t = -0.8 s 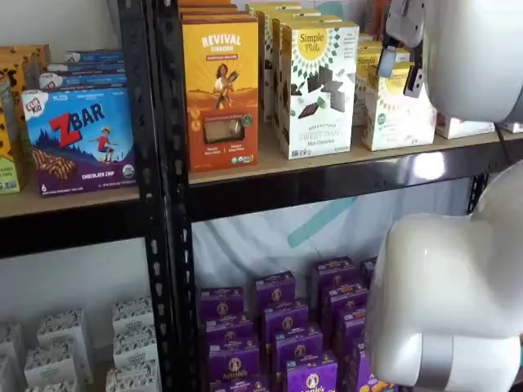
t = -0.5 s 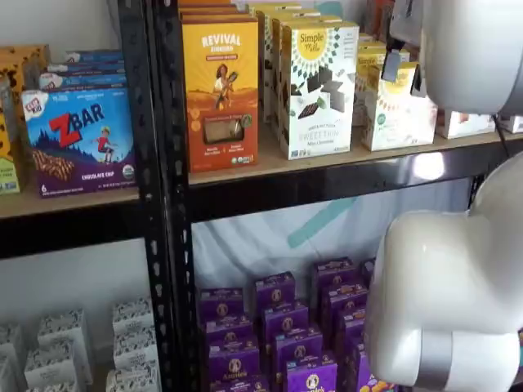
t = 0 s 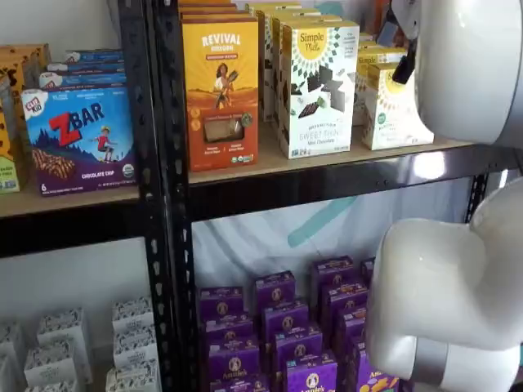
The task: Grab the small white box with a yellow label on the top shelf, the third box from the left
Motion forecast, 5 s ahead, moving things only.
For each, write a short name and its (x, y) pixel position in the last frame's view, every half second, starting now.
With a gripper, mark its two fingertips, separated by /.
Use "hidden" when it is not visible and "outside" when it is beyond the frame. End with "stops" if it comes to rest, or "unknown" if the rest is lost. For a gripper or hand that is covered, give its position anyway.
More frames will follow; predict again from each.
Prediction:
small white box with yellow label: (399, 106) (399, 106) (399, 106) (399, 106) (399, 106) (399, 106) (400, 106) (401, 106) (405, 108) (413, 114) (418, 118)
robot gripper: (399, 82)/(382, 46) (403, 85)/(384, 55) (408, 89)/(385, 65) (408, 96)/(388, 72) (407, 103)/(391, 78) (406, 107)/(392, 83) (403, 106)/(394, 88) (400, 104)/(395, 93) (404, 106)/(399, 95) (412, 110)/(407, 99) (418, 113)/(411, 101)

